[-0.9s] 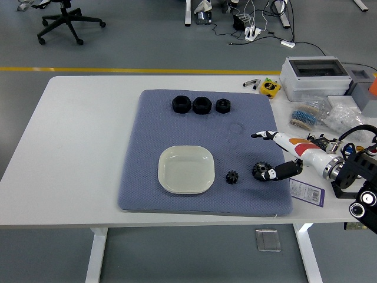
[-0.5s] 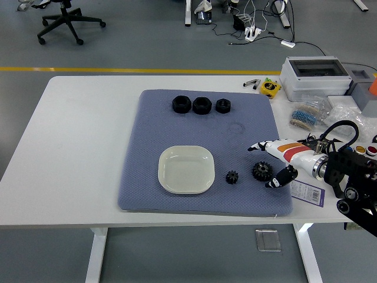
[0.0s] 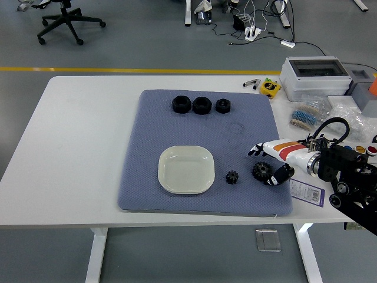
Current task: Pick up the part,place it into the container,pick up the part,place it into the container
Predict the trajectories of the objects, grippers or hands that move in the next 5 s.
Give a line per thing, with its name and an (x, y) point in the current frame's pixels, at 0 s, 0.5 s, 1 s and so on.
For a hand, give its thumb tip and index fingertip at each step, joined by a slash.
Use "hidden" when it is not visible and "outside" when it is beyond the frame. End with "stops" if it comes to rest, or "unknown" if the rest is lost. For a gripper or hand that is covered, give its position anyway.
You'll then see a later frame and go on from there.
large black gear: (262, 172) (262, 171) (259, 170) (224, 163) (199, 167) (195, 179) (198, 181) stops
white five-fingered robot hand: (265, 183)/(249, 154) (264, 182)/(253, 163) (262, 181)/(252, 162) (228, 175)/(215, 155) (205, 174)/(189, 152) (203, 173)/(184, 144) (215, 172)/(198, 136) (229, 183)/(218, 151) (231, 189)/(226, 164) (233, 186)/(230, 169) (234, 182)/(231, 168)

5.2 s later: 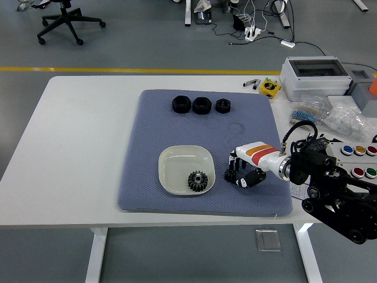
small black gear: (230, 175) (219, 158) (203, 152) (203, 159) (204, 164) stops
white five-fingered robot hand: (233, 182)/(231, 167) (221, 166)/(220, 152) (201, 157)/(197, 138) (206, 149)/(206, 122) (220, 130)/(230, 94) (258, 106)/(250, 81) (296, 89)/(279, 85) (312, 86)/(296, 93) (322, 92)/(307, 100) (320, 95)/(307, 102) (321, 97)/(307, 104)

